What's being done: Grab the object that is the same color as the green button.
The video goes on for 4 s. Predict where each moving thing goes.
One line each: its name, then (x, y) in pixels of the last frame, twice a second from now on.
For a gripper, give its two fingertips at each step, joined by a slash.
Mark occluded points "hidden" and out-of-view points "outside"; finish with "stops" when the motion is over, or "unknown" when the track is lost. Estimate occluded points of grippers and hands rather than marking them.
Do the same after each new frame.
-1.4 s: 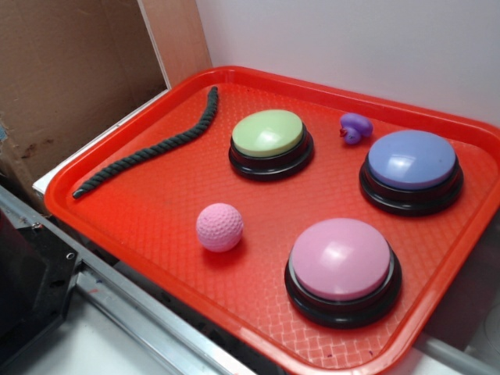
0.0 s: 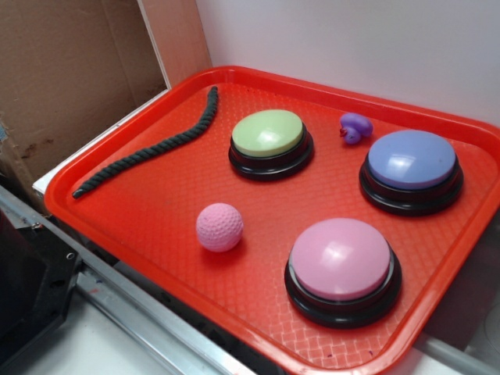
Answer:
dark green rope: (155, 148) (155, 148) (155, 148) (155, 148) (155, 147) (156, 147) (147, 129) (121, 70) (92, 16)
robot's right gripper: outside (102, 32)/(124, 59) (117, 86)/(137, 113) (120, 132)/(141, 160) (125, 146)/(145, 170) (131, 157)/(142, 170) (133, 148)/(140, 155) (102, 68)/(114, 72) outside

